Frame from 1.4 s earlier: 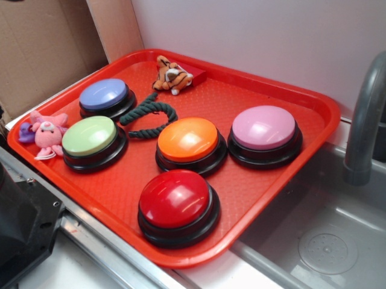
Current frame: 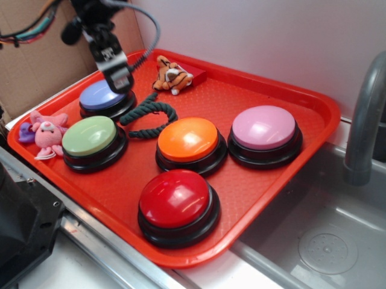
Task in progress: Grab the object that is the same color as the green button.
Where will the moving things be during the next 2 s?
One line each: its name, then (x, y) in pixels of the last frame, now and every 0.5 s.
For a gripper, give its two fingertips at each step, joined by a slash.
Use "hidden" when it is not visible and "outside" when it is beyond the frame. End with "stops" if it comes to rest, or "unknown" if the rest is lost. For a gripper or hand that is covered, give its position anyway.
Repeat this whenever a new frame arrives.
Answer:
dark green rope: (149, 117) (149, 117) (148, 117) (143, 116) (134, 68)
robot's right gripper: (113, 61)/(127, 84) (140, 92)/(148, 116) (149, 113)/(152, 134) (147, 122)/(150, 132) (132, 69)/(142, 73)

